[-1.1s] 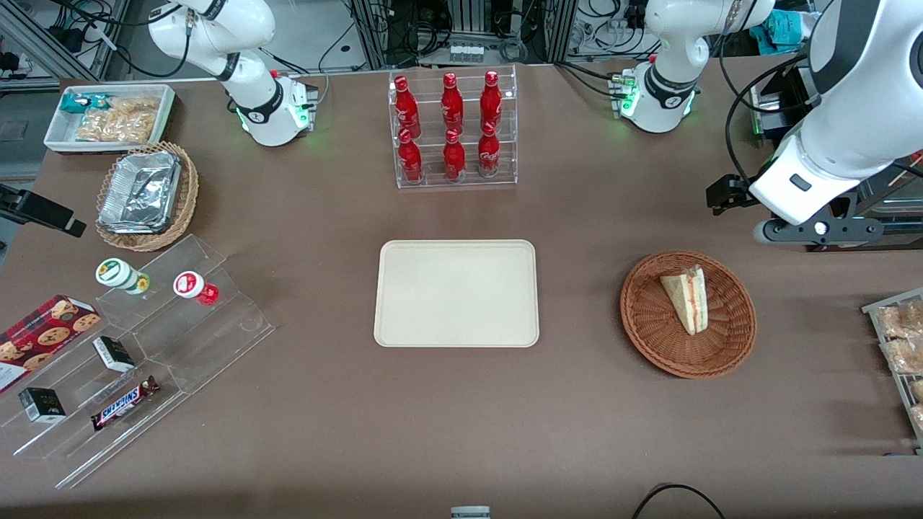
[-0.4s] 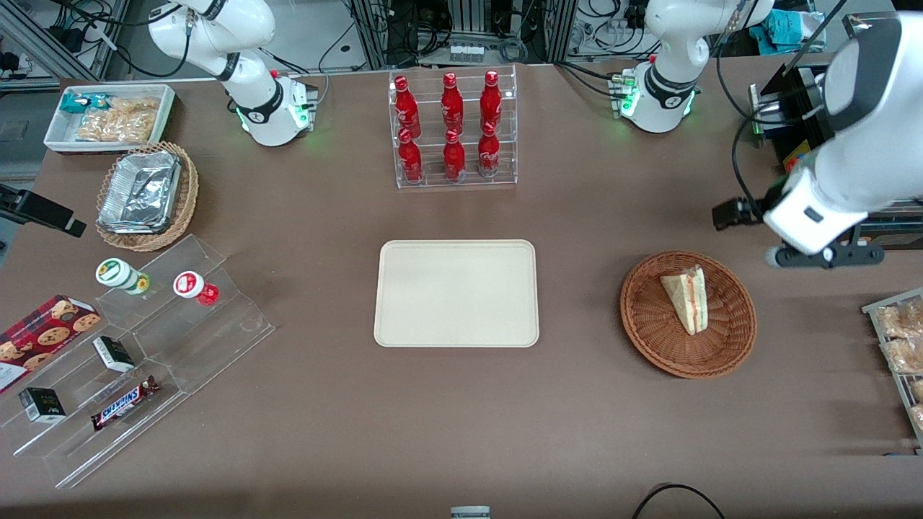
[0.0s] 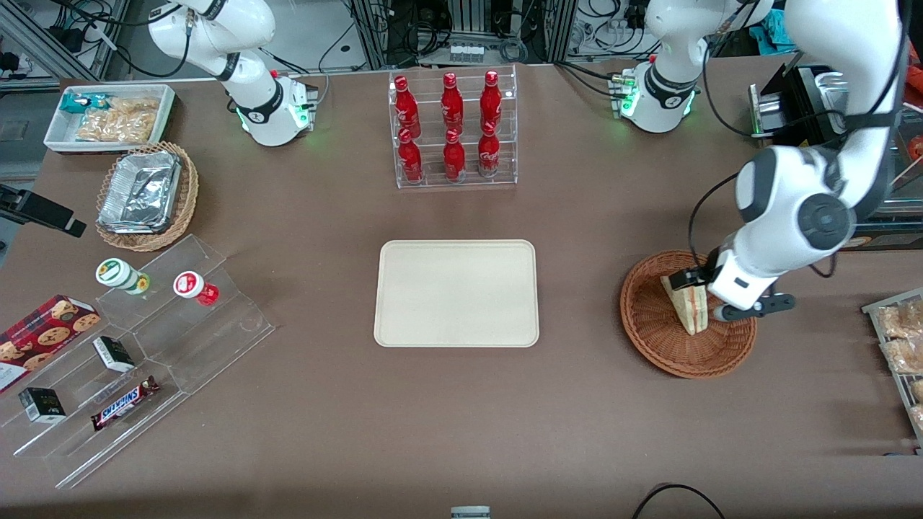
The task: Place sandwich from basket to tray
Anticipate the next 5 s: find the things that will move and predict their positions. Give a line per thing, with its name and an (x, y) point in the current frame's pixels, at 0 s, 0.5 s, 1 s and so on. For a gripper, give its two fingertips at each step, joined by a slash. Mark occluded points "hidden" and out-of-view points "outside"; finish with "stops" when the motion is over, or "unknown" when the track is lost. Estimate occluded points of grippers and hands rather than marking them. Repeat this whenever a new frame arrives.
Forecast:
wrapped triangular sandwich: (687, 298) (687, 298) (687, 298) (687, 298) (687, 298) (685, 301) (645, 301) (560, 294) (485, 287) (457, 284) hidden
gripper: (677, 286)/(718, 277) (673, 292)/(709, 279) (686, 294)/(721, 279) (684, 294)/(717, 278) (683, 299)/(717, 283) (674, 300)/(696, 289) (659, 293)/(672, 290) (537, 259)/(544, 259) (483, 274)/(490, 274) (455, 275)/(465, 274) (461, 299)/(500, 290)

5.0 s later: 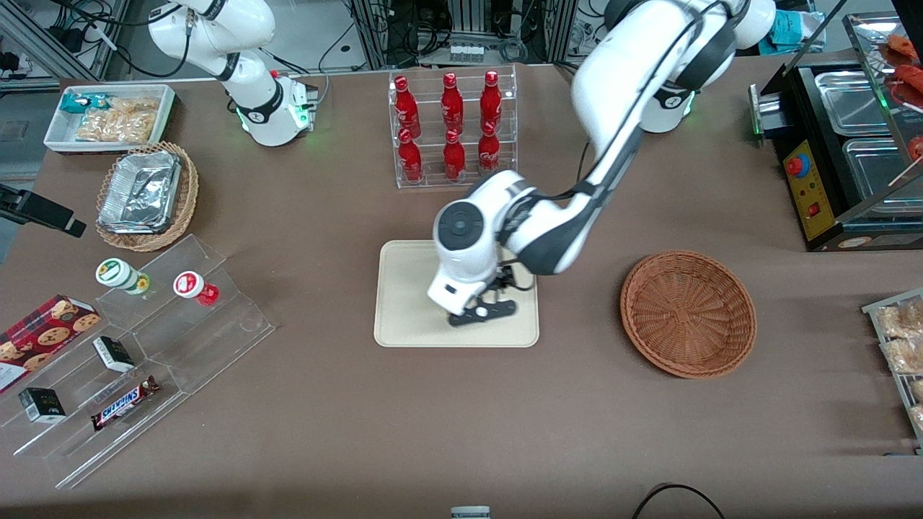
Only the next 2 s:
gripper: (461, 299)/(500, 290) (593, 290)/(645, 279) (693, 234)/(750, 231) (737, 183)/(797, 178) (744, 180)/(806, 177)

